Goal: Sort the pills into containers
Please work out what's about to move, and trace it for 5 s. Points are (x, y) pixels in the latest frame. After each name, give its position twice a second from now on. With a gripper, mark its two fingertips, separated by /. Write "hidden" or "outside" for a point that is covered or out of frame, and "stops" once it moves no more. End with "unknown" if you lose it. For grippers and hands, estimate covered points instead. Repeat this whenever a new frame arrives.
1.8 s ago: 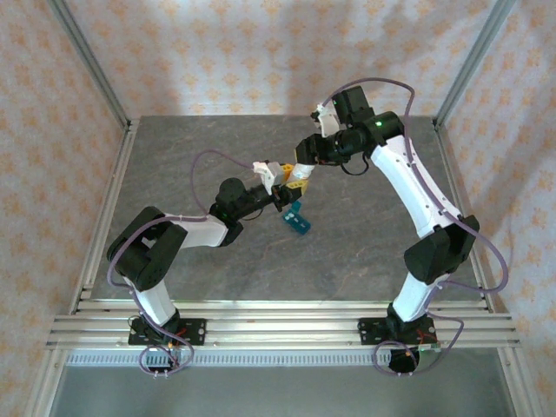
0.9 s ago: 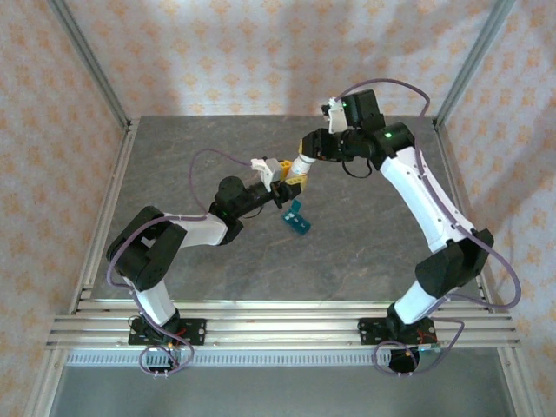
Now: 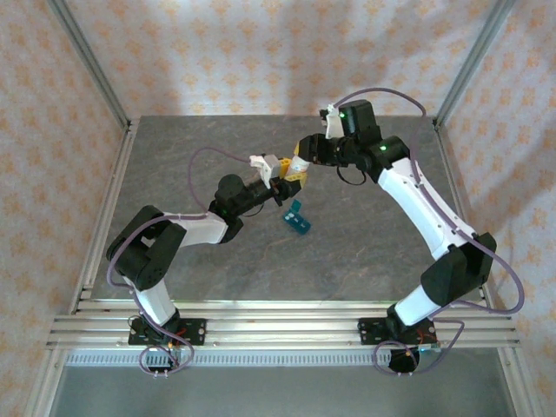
robot's right gripper: (298, 151)/(306, 152) (299, 152)/(306, 153) (298, 152)/(306, 154) (297, 151)/(305, 153) (298, 150)/(305, 153) (298, 150)/(306, 153) (297, 151)/(309, 156) (287, 162)/(309, 169) (285, 144)/(313, 153) (310, 132)/(334, 137) (301, 150)/(321, 147)

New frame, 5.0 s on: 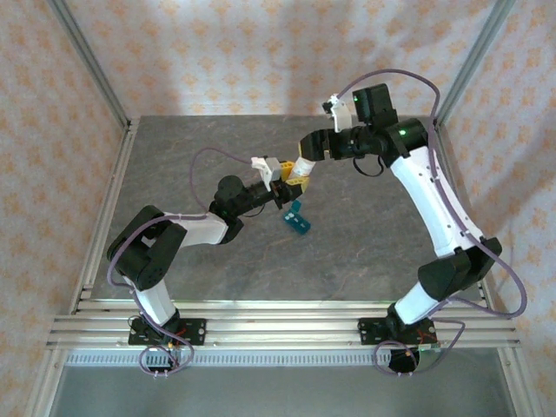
white pill bottle: (301, 169) (301, 169) (301, 169) (300, 169) (296, 168) (293, 167) (296, 162) (295, 149) (292, 131) stops
robot's left gripper: (301, 167)/(307, 177) (300, 166)/(306, 176) (300, 166)/(307, 176) (299, 168)/(306, 177) (294, 167)/(302, 175) (293, 167)/(301, 175) (296, 158)/(304, 166) (294, 152)/(302, 160) (290, 126)/(297, 135) stops
robot's right gripper: (301, 150)/(321, 147) (300, 157)/(316, 155) (300, 158)/(313, 156) (301, 159)/(310, 158) (295, 156)/(305, 158) (294, 154)/(305, 158) (284, 153)/(305, 159) (304, 111)/(329, 121) (307, 108)/(330, 112) (302, 110)/(322, 111) (298, 108)/(318, 108)

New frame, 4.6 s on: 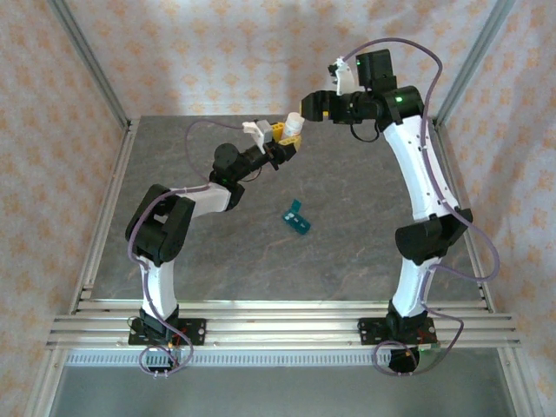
robot's left gripper: (291, 126)/(298, 135) (289, 126)/(296, 134) (290, 127)/(297, 136) (292, 129)/(299, 138) (292, 131)/(299, 140) (291, 139)/(298, 147) (290, 131)/(297, 140) (291, 131)/(298, 140) (291, 132)/(297, 141) (291, 133)/(297, 142) (290, 139)/(296, 146)
robot's right gripper: (301, 111)/(322, 112) (297, 110)/(317, 109) (288, 117)/(307, 116) (288, 119)/(303, 119) (289, 121)/(298, 121) (289, 126)/(300, 129) (287, 109)/(312, 115) (288, 122)/(309, 120) (289, 125)/(304, 123) (289, 125)/(299, 124) (289, 128)/(299, 130)

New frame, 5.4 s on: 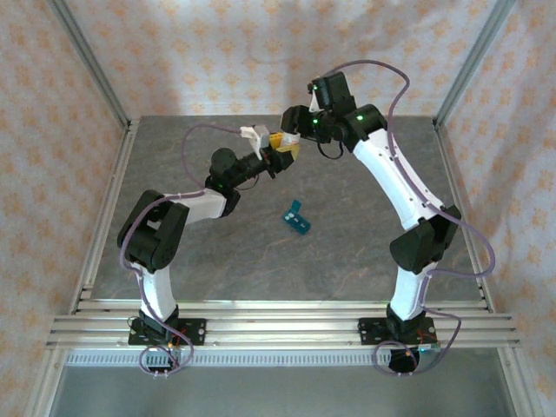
white pill bottle: (290, 136) (292, 137) (294, 141) (298, 143) (299, 143) (301, 144) (303, 145) (304, 145) (303, 145) stops
robot's left gripper: (291, 137)/(297, 145) (291, 135)/(298, 143) (295, 142)/(302, 150) (297, 143)/(304, 151) (297, 142)/(304, 151) (301, 142)/(307, 151) (303, 145)/(309, 155) (304, 144)/(309, 153) (304, 149)/(310, 157) (303, 146)/(309, 154) (299, 147)/(304, 155)
robot's right gripper: (286, 124)/(302, 128) (299, 103)/(325, 111) (319, 85)/(348, 102) (324, 82)/(349, 102) (322, 73)/(346, 94) (309, 114)/(333, 121) (298, 130)/(317, 133) (300, 134)/(311, 135) (303, 136)/(312, 140) (297, 117)/(319, 128) (305, 120)/(327, 122)

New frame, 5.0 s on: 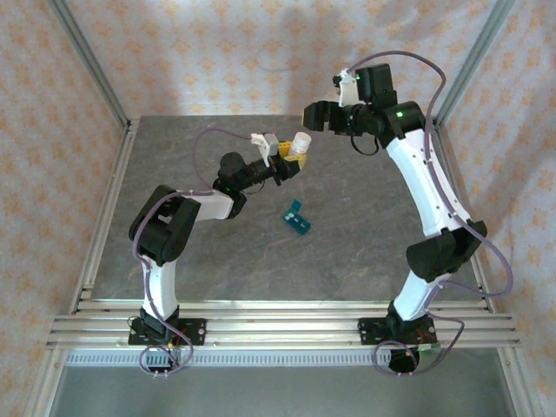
robot's right gripper: (305, 120)/(327, 122) (298, 133)/(316, 132) (297, 138)/(312, 138) (298, 139)/(308, 139) (298, 142)/(306, 144) (296, 137)/(306, 142) (301, 122)/(321, 129) (295, 136)/(312, 137) (296, 139)/(306, 140) (299, 143)/(308, 146) (296, 135)/(314, 142)

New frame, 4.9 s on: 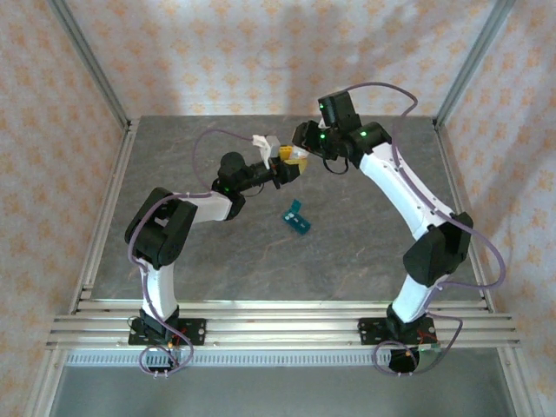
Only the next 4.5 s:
robot's right gripper: (298, 139)/(311, 144) (302, 131)/(324, 134) (297, 145)/(314, 143) (297, 139)/(312, 137) (298, 140)/(308, 139) (299, 141)/(308, 144) (297, 129)/(319, 137) (298, 123)/(319, 123) (297, 135)/(313, 135) (297, 135)/(311, 135)

